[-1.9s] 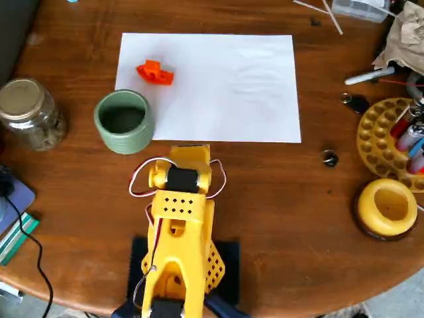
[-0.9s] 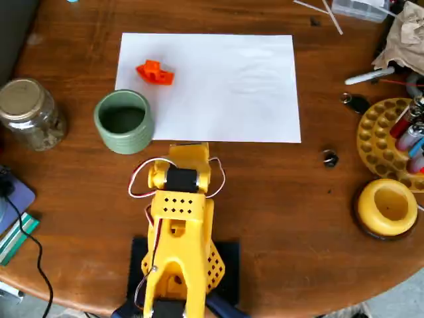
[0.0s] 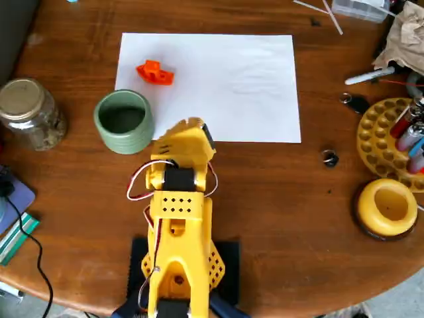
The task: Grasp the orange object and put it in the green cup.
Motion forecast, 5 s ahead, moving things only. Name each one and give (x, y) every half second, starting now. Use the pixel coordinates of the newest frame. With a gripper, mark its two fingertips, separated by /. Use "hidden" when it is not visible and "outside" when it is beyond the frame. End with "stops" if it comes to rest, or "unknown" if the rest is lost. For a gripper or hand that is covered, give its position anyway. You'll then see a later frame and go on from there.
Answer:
gripper: (187, 118)/(187, 118) (170, 81)/(170, 81) (155, 71)/(155, 71) (152, 66)/(152, 66) (152, 63)/(152, 63) (144, 56)/(154, 54) (145, 62)/(156, 60) (141, 57)/(154, 55) (142, 65)/(160, 62) (143, 67)/(150, 66) (142, 68)/(148, 68)

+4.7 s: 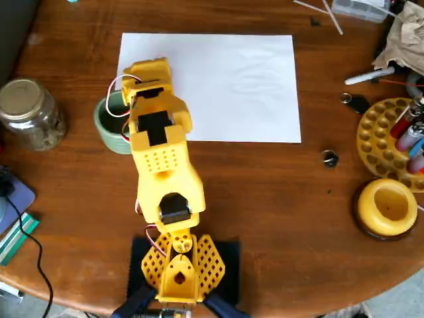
gripper: (143, 68)/(149, 67) (140, 59)/(146, 59) (132, 63)/(139, 62) (125, 76)/(132, 75) (113, 88)/(120, 87) (109, 96)/(116, 94) (107, 94)/(114, 92) (108, 92)/(147, 81) (136, 89)/(137, 89) (187, 90)/(187, 90) (195, 146)/(195, 146)

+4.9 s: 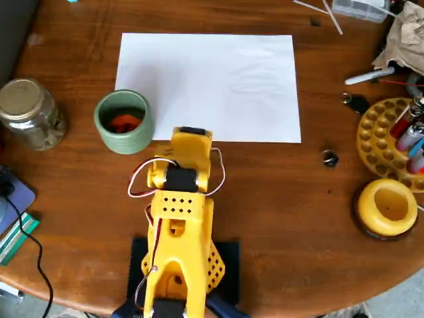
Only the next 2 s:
gripper: (196, 135)/(196, 135) (194, 164)/(194, 164) stops

